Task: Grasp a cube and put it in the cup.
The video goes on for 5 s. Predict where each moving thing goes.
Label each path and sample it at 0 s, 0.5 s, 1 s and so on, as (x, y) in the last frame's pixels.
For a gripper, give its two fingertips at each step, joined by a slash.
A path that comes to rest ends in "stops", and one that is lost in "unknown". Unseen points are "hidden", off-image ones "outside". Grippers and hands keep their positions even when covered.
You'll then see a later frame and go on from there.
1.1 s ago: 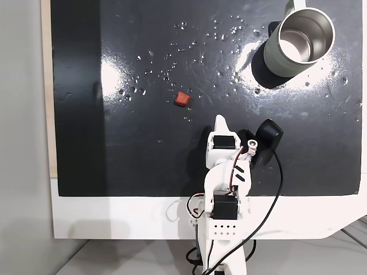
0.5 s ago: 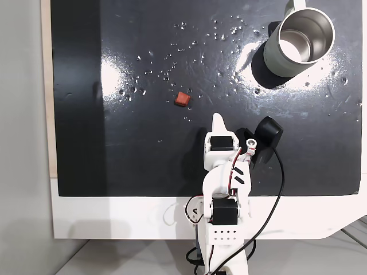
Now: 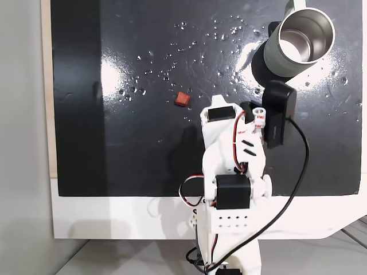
white robot gripper: (213, 101)/(215, 106) (182, 106)/(185, 111) (171, 101)/(180, 112) (170, 95)/(184, 112) (172, 90)/(187, 111) (175, 86)/(189, 108) (177, 87)/(190, 109) (179, 89)/(189, 107) (178, 95)/(185, 105) (179, 92)/(186, 103) (182, 90)/(190, 101)

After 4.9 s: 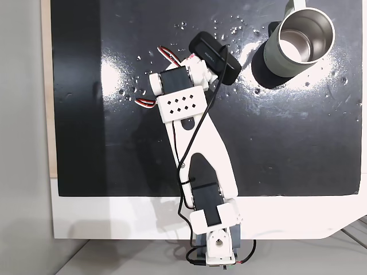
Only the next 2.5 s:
white robot gripper: (179, 91)/(186, 101) (197, 88)/(203, 99) (275, 65)/(278, 77) (307, 45)/(308, 58) (307, 40)/(309, 53) (304, 17)/(309, 53)

